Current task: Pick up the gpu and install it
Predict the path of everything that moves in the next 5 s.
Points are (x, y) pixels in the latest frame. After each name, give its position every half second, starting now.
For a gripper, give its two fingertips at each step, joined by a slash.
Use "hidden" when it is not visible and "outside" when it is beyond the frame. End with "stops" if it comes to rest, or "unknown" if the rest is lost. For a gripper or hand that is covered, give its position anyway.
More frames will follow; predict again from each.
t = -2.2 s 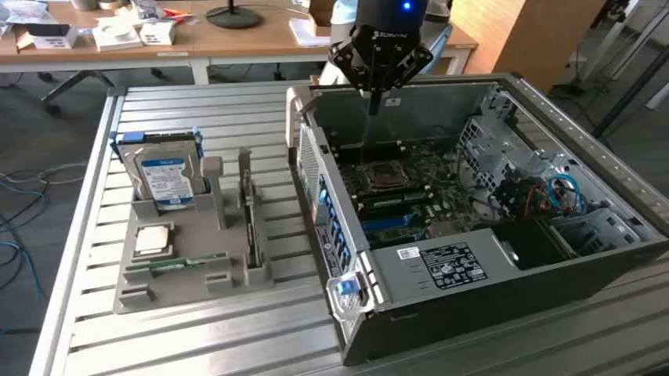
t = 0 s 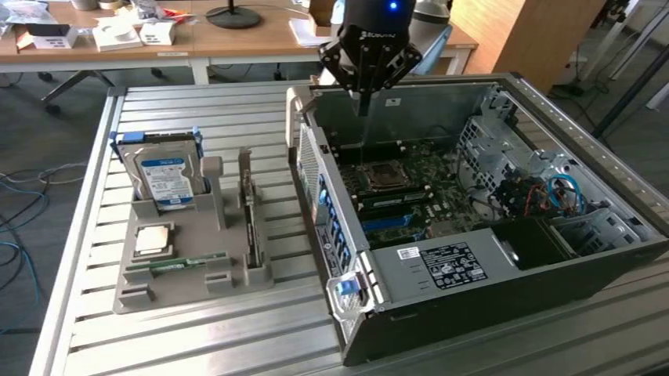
gripper: (359, 112)/(359, 112) (354, 112)/(353, 112) (350, 113)/(350, 113) (347, 113)/(347, 113) (339, 114)/(339, 114) (332, 115)/(331, 115) (327, 115)/(327, 115) (322, 116)/(322, 116) (315, 117)/(314, 117) (306, 118)/(306, 118) (299, 119)/(299, 119)

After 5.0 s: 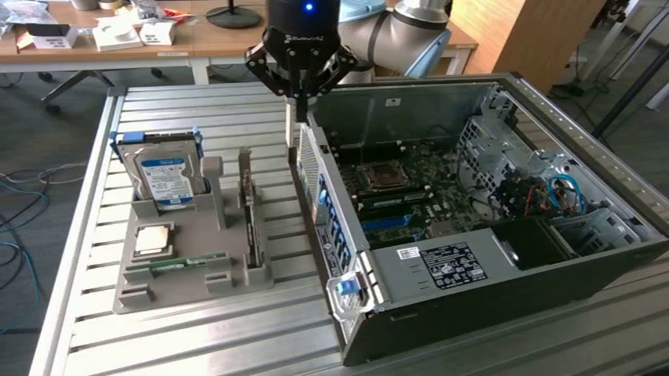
gripper: (299, 119)/(299, 119) (292, 120)/(292, 120) (286, 120)/(285, 120) (284, 121)/(283, 121) (284, 121)/(283, 121) (281, 121)/(280, 121) (272, 122)/(271, 122) (263, 123)/(262, 123) (256, 124)/(256, 124) stops

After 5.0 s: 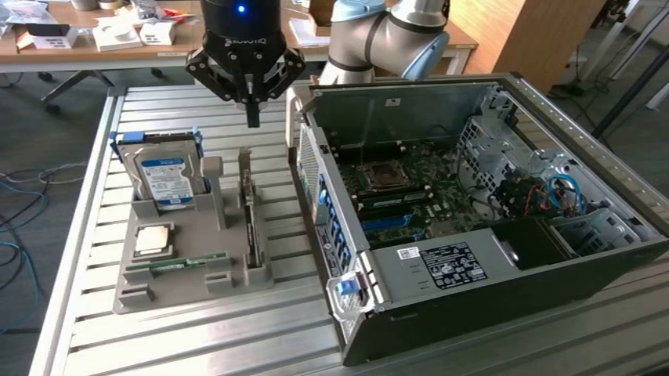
gripper: (254, 124)/(253, 124) (254, 124)/(253, 124) (254, 125)/(253, 126) (254, 129)/(253, 129) (253, 135)/(253, 135) (253, 142)/(252, 142) (252, 145)/(252, 145) (251, 145)/(251, 145) (244, 146)/(243, 146) stops

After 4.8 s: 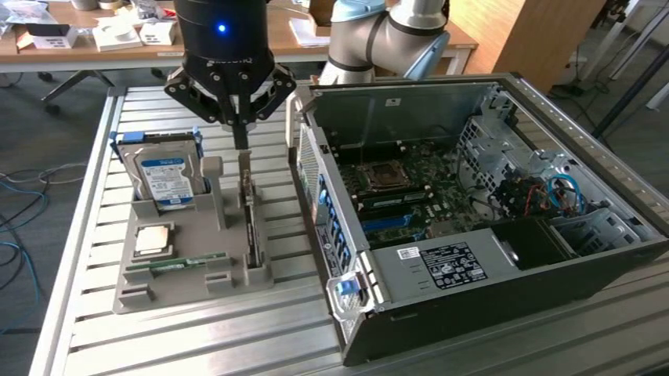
gripper: (243, 146)/(242, 146) (243, 147)/(242, 147) (243, 147)/(242, 147) (243, 147)/(242, 147) (243, 147)/(242, 147) (250, 147)/(235, 148) (258, 146)/(226, 148) (261, 145)/(223, 147) (261, 146)/(224, 149) (261, 152)/(225, 154) (262, 157)/(226, 160)

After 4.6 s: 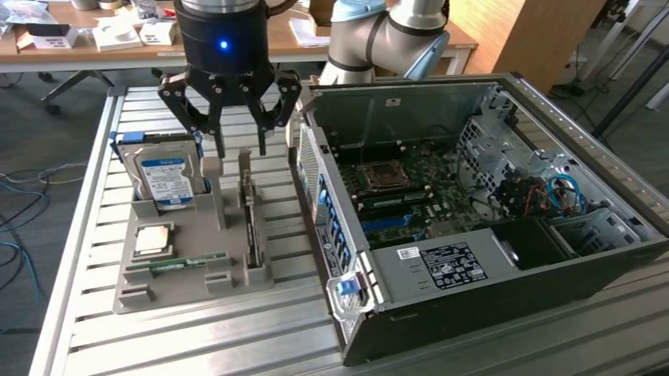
gripper: (261, 153)/(225, 156) (262, 158)/(226, 161) (262, 163)/(227, 165) (262, 163)/(227, 166) (262, 163)/(227, 166) (262, 165)/(227, 168) stops

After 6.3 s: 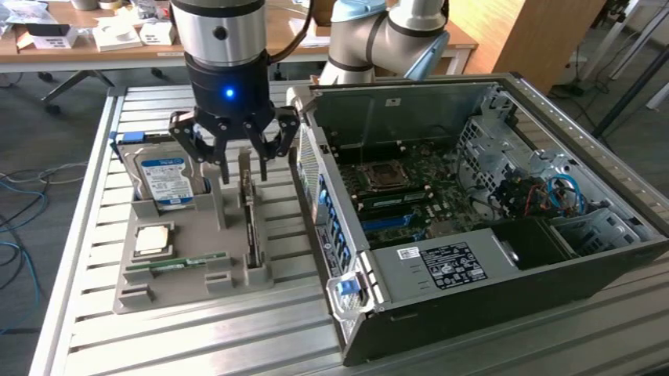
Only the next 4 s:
gripper: (263, 177)/(229, 180) (263, 181)/(230, 184) (263, 184)/(230, 186) (263, 185)/(230, 188) (264, 187)/(231, 190) stops

